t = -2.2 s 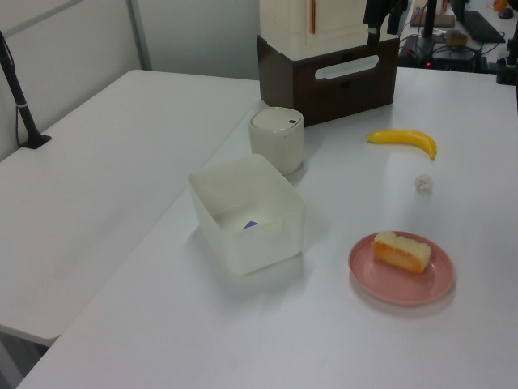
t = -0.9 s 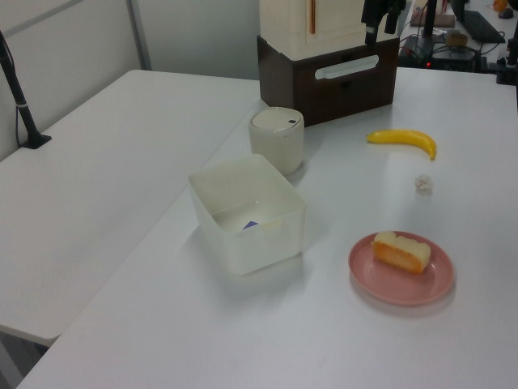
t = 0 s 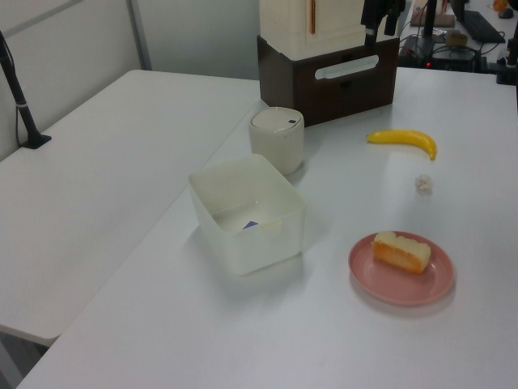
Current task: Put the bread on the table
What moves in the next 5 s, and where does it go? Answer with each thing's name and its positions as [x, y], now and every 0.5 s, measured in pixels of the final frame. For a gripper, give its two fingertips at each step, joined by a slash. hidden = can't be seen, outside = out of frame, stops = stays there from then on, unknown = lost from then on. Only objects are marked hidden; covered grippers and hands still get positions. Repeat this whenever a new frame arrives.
piece of bread: [401, 252] [401, 252] [401, 252] [401, 252] [401, 252] [401, 252] [401, 252] [403, 250] [395, 244] [378, 207] [369, 172]
gripper: [389, 36]/[370, 46] [387, 35]/[373, 47] [386, 36]/[373, 48] [382, 74]/[375, 89] [388, 131]/[387, 152] [389, 180]/[391, 206] [401, 219]/[405, 251] [406, 235]/[410, 262] [401, 243]/[402, 250] [384, 211]/[384, 215] [372, 171]/[371, 174]

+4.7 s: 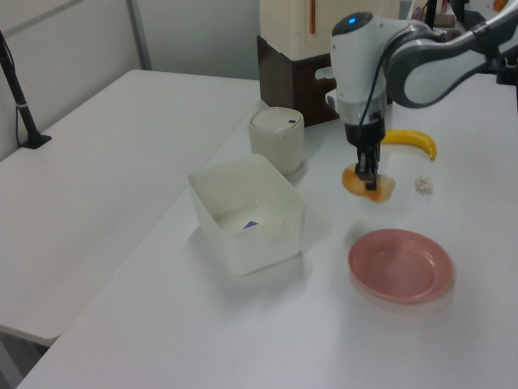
piece of bread: [368, 183] [370, 165] [384, 176] [389, 169] stops
gripper: [373, 187]/[372, 190] [374, 165]/[373, 168] [376, 148]/[364, 170] [369, 108]/[353, 128] [385, 43]/[369, 60] [405, 11]/[386, 24] [404, 12]/[386, 24] [406, 11]/[389, 23] [406, 11]/[388, 23] [405, 14]/[390, 26] [403, 27]/[395, 39]

